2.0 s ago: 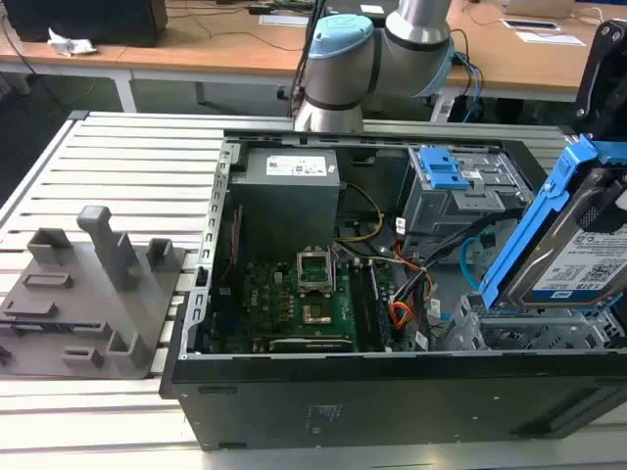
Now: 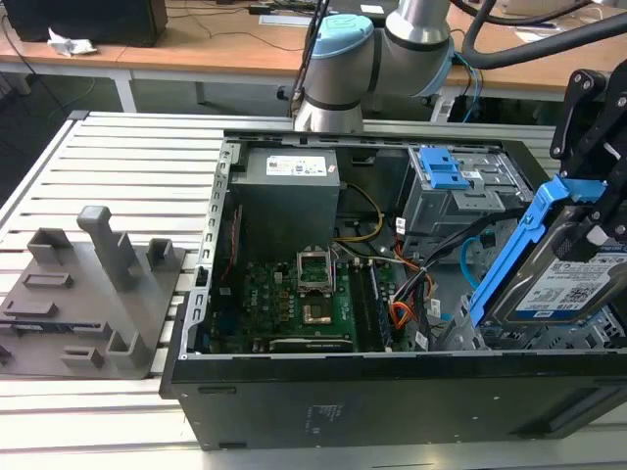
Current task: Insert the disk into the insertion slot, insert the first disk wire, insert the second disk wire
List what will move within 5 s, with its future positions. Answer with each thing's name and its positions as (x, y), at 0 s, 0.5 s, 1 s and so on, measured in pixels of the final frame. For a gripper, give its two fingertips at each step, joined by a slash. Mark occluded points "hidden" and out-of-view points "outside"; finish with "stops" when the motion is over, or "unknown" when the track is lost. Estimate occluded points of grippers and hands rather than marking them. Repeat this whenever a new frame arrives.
hard disk in blue caddy: (570, 257) (564, 263) (563, 263) (565, 258) (566, 256) (567, 253) (568, 250) (569, 248) (574, 245) stops
gripper: (553, 225)/(571, 252) (550, 229)/(567, 257) (545, 236)/(562, 263) (552, 226)/(570, 253) (558, 212)/(576, 237) (560, 212)/(578, 236) (558, 213)/(575, 237) (554, 220)/(571, 244) (556, 219)/(572, 243) (565, 214)/(583, 238) (564, 217)/(582, 241)

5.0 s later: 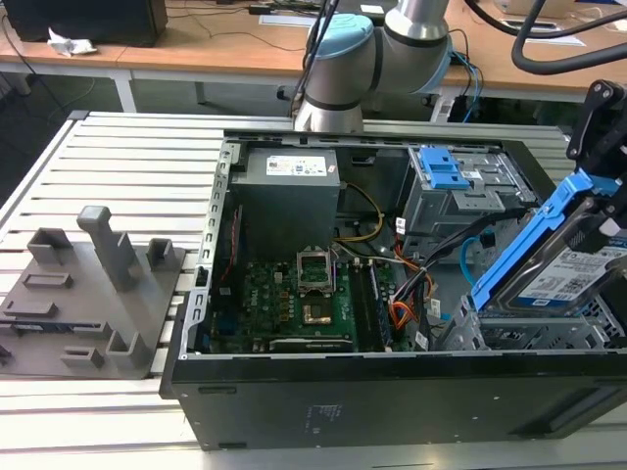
hard disk in blue caddy: (578, 247) (578, 247) (576, 250) (573, 254) (564, 264) (550, 280) (516, 318) (509, 325) stops
gripper: (564, 217)/(582, 241) (565, 218)/(582, 242) (566, 218)/(583, 242) (560, 225)/(577, 249) (548, 238)/(564, 262) (547, 240)/(562, 264) (545, 237)/(564, 267) (550, 249)/(556, 257) (552, 254)/(553, 254) stops

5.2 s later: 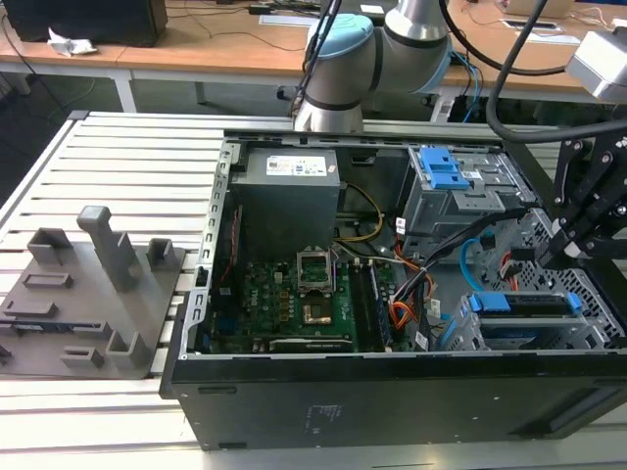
gripper: (552, 258)/(553, 258) (542, 233)/(542, 233) (533, 223)/(533, 223) (530, 227)/(530, 228) (526, 221)/(534, 235) (522, 214)/(531, 228) (522, 222)/(531, 236) (530, 224)/(540, 238) (532, 225)/(541, 239) (525, 233)/(531, 246) (520, 237)/(526, 251)

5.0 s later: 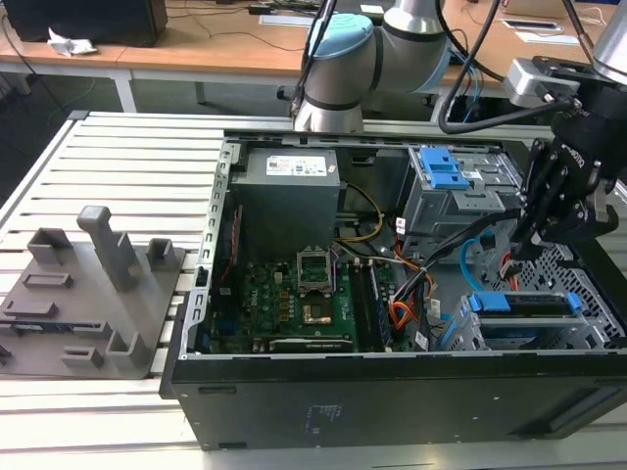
black power connector with red and orange wires: (521, 256) (521, 256) (522, 258) (524, 264) (526, 269) (529, 275) (535, 278) (540, 279) (542, 280) (544, 284) (546, 288)
gripper: (520, 237)/(526, 251) (519, 238)/(525, 252) (521, 243)/(523, 247) (521, 243)/(523, 248) (528, 255)/(531, 260) (533, 263)/(535, 268) (536, 268)/(538, 273) (547, 267)/(549, 272) (547, 268)/(550, 273) (551, 275)/(554, 280) (553, 276)/(556, 281)

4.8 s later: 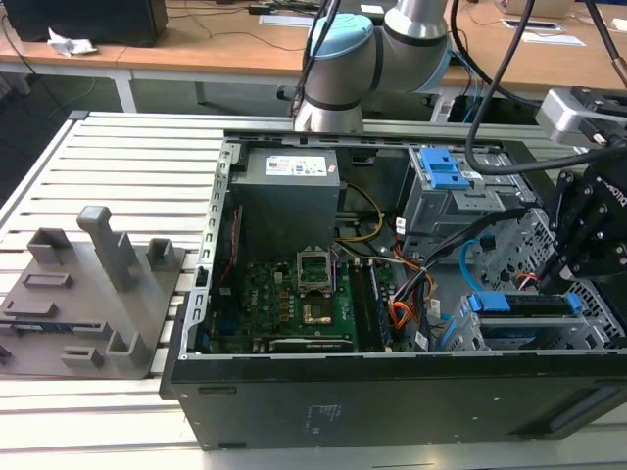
gripper: (552, 276)/(555, 281) (552, 277)/(555, 282) (550, 280)/(553, 285) (549, 281)/(552, 286) (547, 281)/(550, 286) (546, 282)/(549, 287) (547, 282)/(550, 287) (546, 286)/(549, 291) (547, 288)/(550, 293) (546, 286)/(551, 296) (556, 270)/(562, 281)

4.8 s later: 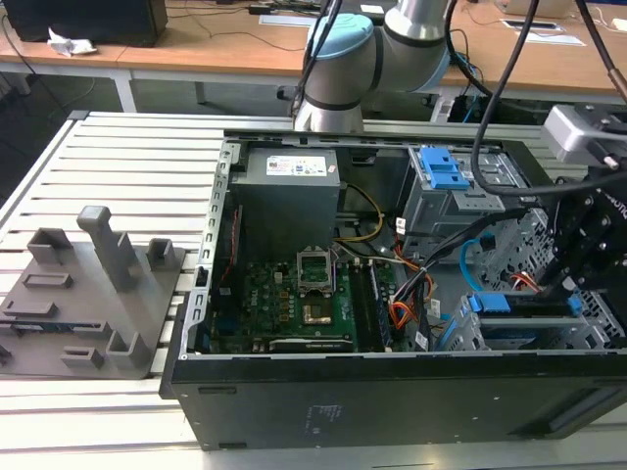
gripper: (553, 275)/(559, 287) (571, 259)/(571, 259) (572, 255)/(572, 255) (549, 256)/(549, 257) (548, 256)/(548, 257) (547, 256)/(547, 257) (547, 256)/(547, 257) (546, 256)/(547, 257) (540, 247)/(553, 267) (533, 236)/(545, 257) (524, 231)/(535, 251)

